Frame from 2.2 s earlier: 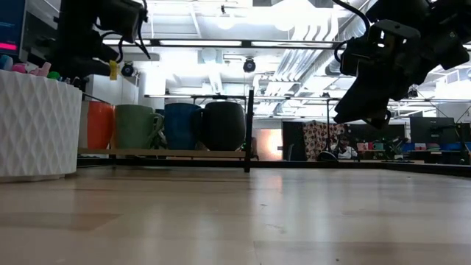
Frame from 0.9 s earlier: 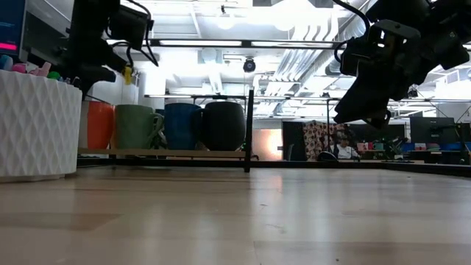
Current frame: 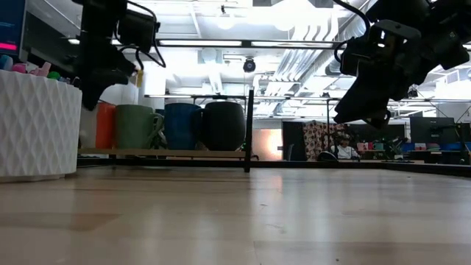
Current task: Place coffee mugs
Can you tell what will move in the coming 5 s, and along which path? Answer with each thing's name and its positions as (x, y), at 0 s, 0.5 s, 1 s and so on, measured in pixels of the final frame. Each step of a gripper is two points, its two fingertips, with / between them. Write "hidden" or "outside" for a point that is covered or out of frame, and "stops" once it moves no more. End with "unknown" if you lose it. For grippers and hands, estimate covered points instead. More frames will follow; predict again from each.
robot's left gripper: (87, 106)/(90, 108) (126, 66)/(129, 65) (160, 9)/(159, 0) (151, 1)/outside (151, 1)/outside (152, 0)/outside (152, 0)/outside (152, 0)/outside (152, 0)/outside (152, 0)/outside outside
robot's right gripper: (332, 123)/(331, 130) (331, 124)/(330, 130) (333, 127)/(332, 133) (331, 125)/(330, 131) (348, 107)/(343, 112) (382, 80)/(373, 85) (391, 59)/(382, 63) (392, 62)/(384, 69) stops

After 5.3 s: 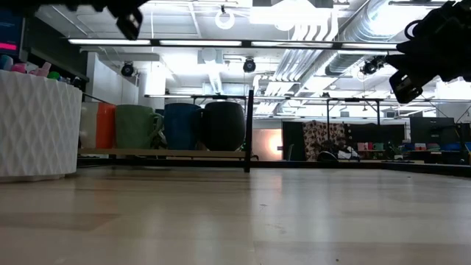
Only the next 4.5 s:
robot's left gripper: outside outside (103, 10)/(96, 4) (101, 44)/(94, 39) (109, 47)/(103, 43) stops

